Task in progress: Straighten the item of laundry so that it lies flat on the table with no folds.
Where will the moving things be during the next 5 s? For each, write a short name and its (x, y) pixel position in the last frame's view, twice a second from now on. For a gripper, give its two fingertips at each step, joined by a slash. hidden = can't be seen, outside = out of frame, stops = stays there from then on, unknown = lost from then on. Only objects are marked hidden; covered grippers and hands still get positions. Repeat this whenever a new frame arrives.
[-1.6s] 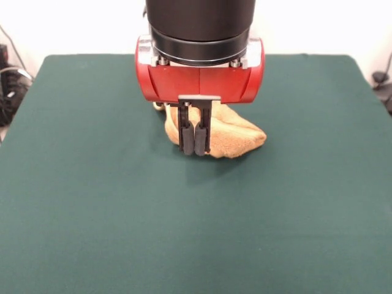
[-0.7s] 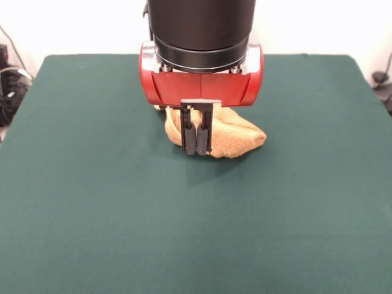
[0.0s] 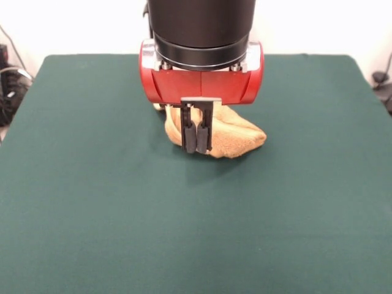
gripper: (208, 141)/(208, 141) (208, 134)/(208, 134) (228, 134)/(189, 134) (228, 134)/(189, 134) (228, 134)/(189, 134) (227, 137)/(188, 136) (225, 140)/(186, 140) (224, 149)/(184, 148) (223, 151)/(184, 150) (222, 142)/(181, 141) (218, 139)/(178, 139)

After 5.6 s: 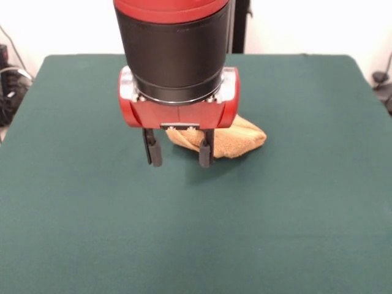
gripper: (211, 156)/(173, 156) (202, 160)/(166, 159) (202, 160)/(165, 159) (201, 159)/(164, 158) (163, 134)/(126, 132) (131, 113)/(93, 110) (134, 107)/(96, 104) (154, 110)/(116, 108) (184, 119)/(146, 117) (189, 114)/(152, 113) (189, 114)/(151, 112)

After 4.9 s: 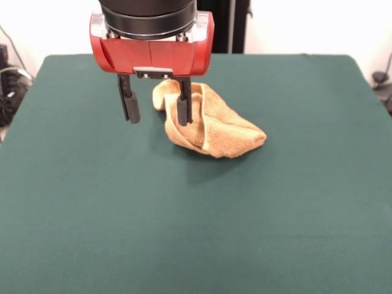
gripper: (189, 114)/(151, 112) (193, 114)/(155, 112) (204, 118)/(167, 117) (210, 117)/(173, 116) (218, 110)/(180, 109) (237, 110)/(199, 109) (237, 110)/(199, 110) (231, 111)/(194, 110) (225, 124)/(188, 123) (224, 129)/(187, 128) (224, 129)/(187, 128)

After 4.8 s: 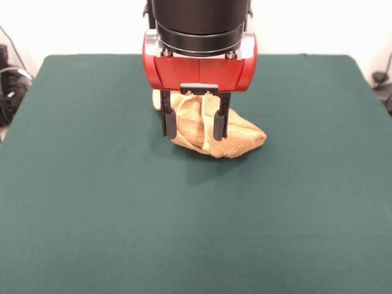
gripper: (224, 129)/(187, 128) (224, 130)/(187, 128) (222, 148)/(184, 147) (225, 163)/(188, 163) (225, 144)/(190, 144) (223, 109)/(187, 109) (222, 96)/(184, 96) (220, 89)/(183, 88) (209, 87)/(172, 87) (203, 88)/(166, 86) (202, 90)/(166, 89)

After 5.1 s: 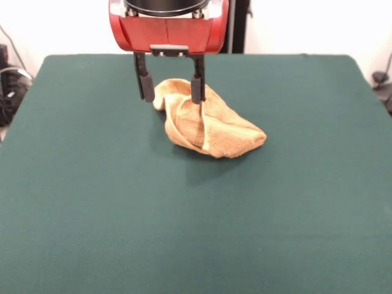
gripper: (202, 93)/(165, 92) (200, 112)/(163, 111) (200, 119)/(163, 118) (199, 118)/(162, 117) (197, 115)/(159, 113) (199, 129)/(164, 128) (200, 134)/(166, 133) (200, 134)/(166, 133) (200, 134)/(166, 133) (200, 134)/(166, 133) (204, 134)/(170, 133)

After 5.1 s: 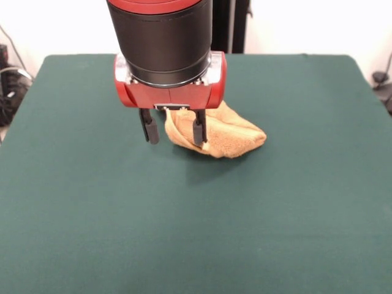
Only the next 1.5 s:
gripper: (204, 134)/(170, 133) (210, 133)/(175, 133) (223, 132)/(188, 133) (226, 132)/(191, 133)

